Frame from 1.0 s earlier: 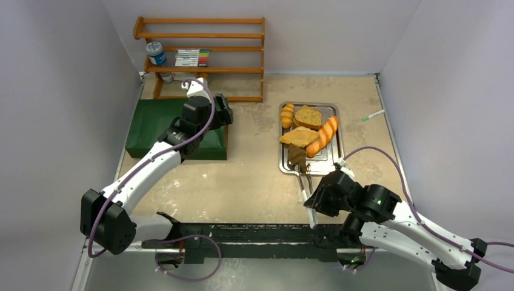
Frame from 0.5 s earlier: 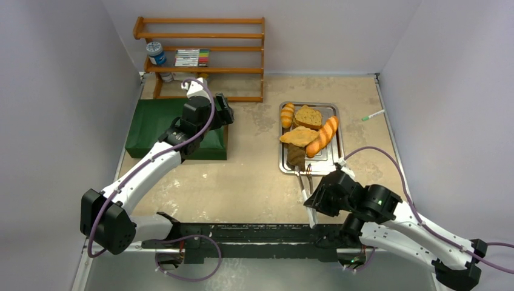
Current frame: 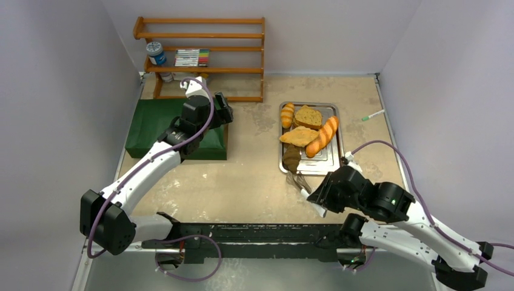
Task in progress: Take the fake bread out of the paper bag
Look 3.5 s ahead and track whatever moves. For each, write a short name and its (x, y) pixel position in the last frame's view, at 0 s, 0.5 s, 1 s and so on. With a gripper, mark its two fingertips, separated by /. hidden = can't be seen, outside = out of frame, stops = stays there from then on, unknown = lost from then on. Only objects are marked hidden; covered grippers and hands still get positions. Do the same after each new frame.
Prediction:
metal tongs: (307, 194) (308, 178) (288, 155) (266, 138) (255, 137) (245, 143) stops
robot's left gripper: (211, 115)/(231, 110) (208, 113)/(229, 108) (205, 122)/(229, 118) (202, 132)/(226, 129) (194, 140)/(218, 135) (188, 133)/(212, 126) (178, 113)/(203, 103) (152, 108)/(177, 96)
robot's right gripper: (309, 198)/(315, 201) (313, 188)/(318, 191) (281, 165)/(286, 166) (266, 145)/(271, 145) (250, 145)/(255, 145) (239, 152)/(249, 151) (259, 122)/(273, 123) (361, 102)/(383, 116)

